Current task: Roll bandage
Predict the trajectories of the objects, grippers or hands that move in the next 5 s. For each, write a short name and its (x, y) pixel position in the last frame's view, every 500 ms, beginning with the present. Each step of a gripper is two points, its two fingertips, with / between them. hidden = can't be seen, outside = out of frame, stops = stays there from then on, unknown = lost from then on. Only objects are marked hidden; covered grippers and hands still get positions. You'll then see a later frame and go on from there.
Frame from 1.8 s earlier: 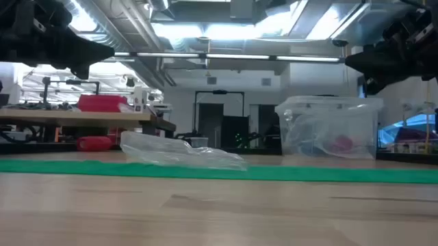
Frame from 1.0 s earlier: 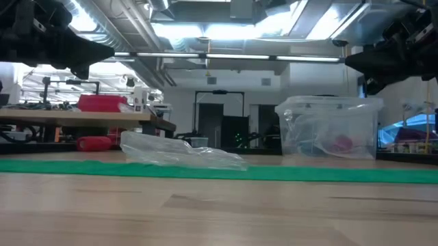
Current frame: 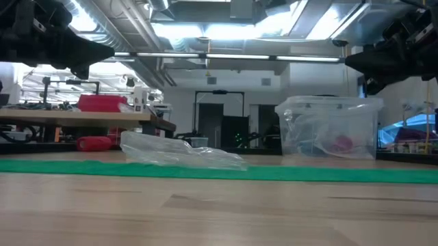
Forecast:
clear plastic bag: (181, 152) (181, 152) (181, 152) (181, 152) (181, 152) (181, 152) (181, 152) (178, 151) (187, 150) (205, 150) (205, 150)
robot's left gripper: (114, 56)/(114, 56) (112, 15)/(112, 15) (127, 10)/(127, 10) (165, 31)/(165, 31) (169, 54)/(169, 54) (170, 93)/(176, 82) (187, 105)/(193, 93) (152, 147)/(158, 142) (170, 161)/(176, 163) (178, 152)/(185, 153) (186, 100)/(192, 96)
robot's right gripper: (346, 63)/(344, 65) (344, 55)/(343, 57) (339, 49)/(339, 51) (339, 59)/(338, 61) (338, 60)/(337, 61) (337, 62)/(337, 63) (336, 68)/(336, 69) (336, 72)/(336, 74) stops

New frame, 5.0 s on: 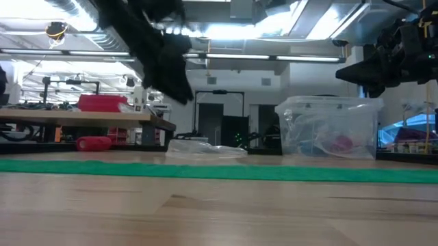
green bandage: (219, 172) (219, 172) (219, 172) (219, 172) (219, 172) (219, 172) (219, 172) (225, 171) (229, 171) stops
robot's left gripper: (186, 100)/(192, 96) (194, 93)/(197, 90) (191, 96)/(194, 92) (192, 95)/(196, 90) (204, 82)/(207, 77) (227, 73)/(230, 64) (267, 145)/(273, 144) (210, 171)/(208, 176) (231, 107)/(233, 103) (286, 86)/(294, 77) (328, 102)/(339, 97)
robot's right gripper: (335, 76)/(335, 77) (346, 37)/(345, 40) (333, 64)/(332, 65) (319, 59)/(318, 60) (321, 59)/(320, 60) outside outside (338, 4)/(336, 7) (374, 46)/(373, 48) (367, 46)/(366, 48) (435, 95)/(435, 97)

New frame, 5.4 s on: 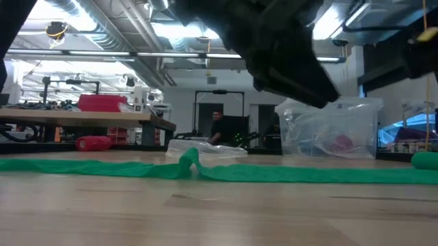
green bandage: (229, 171) (232, 169) (232, 168) (231, 168) (231, 168) (231, 168) (231, 168) (232, 168) (234, 168) (236, 168) (239, 167)
robot's left gripper: (315, 104)/(323, 99) (301, 103)/(308, 99) (301, 107)/(310, 103) (320, 127)/(329, 120) (330, 144)/(340, 137) (327, 157)/(337, 150) (344, 150)/(351, 139) (346, 150)/(353, 139) (347, 147)/(350, 132) stops
robot's right gripper: outside outside (381, 146)/(381, 146) (399, 131)/(398, 131) (388, 159)/(387, 158) (383, 160)/(383, 159) (384, 161)/(384, 160) (382, 161)/(381, 160) (383, 146)/(381, 144) outside/(436, 142) outside

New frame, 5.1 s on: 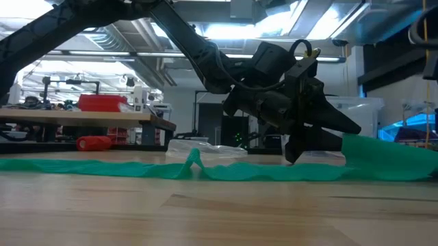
green bandage: (240, 167) (238, 167) (239, 167) (232, 156) (214, 129) (195, 101) (114, 108) (177, 92) (204, 93) (211, 96) (213, 96)
robot's left gripper: (348, 150)/(353, 135) (350, 149)/(357, 133) (355, 141)/(356, 139) (355, 82)/(356, 82) outside outside outside outside outside outside outside
robot's right gripper: outside (432, 168)/(430, 166) (433, 168)/(431, 167) outside (402, 5)/(401, 8) outside/(396, 4) outside outside outside outside outside

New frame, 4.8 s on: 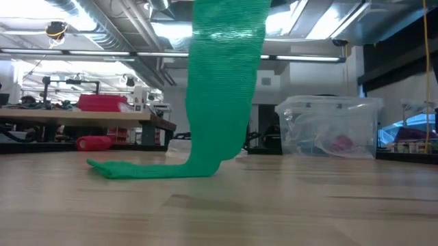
green bandage: (212, 96) (215, 96) (217, 96) (234, 101) (233, 111) (235, 110) hidden hidden hidden hidden hidden

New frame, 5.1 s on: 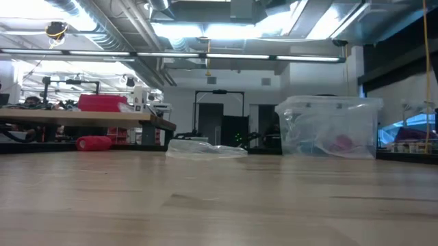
green bandage: hidden hidden hidden (296, 2) (300, 3) (298, 9) (293, 18) (287, 26) stops
robot's right gripper: outside outside outside outside outside (245, 1)/(254, 14) (242, 6)/(250, 18) outside outside/(267, 3) (261, 13)/(269, 22) outside/(261, 1)

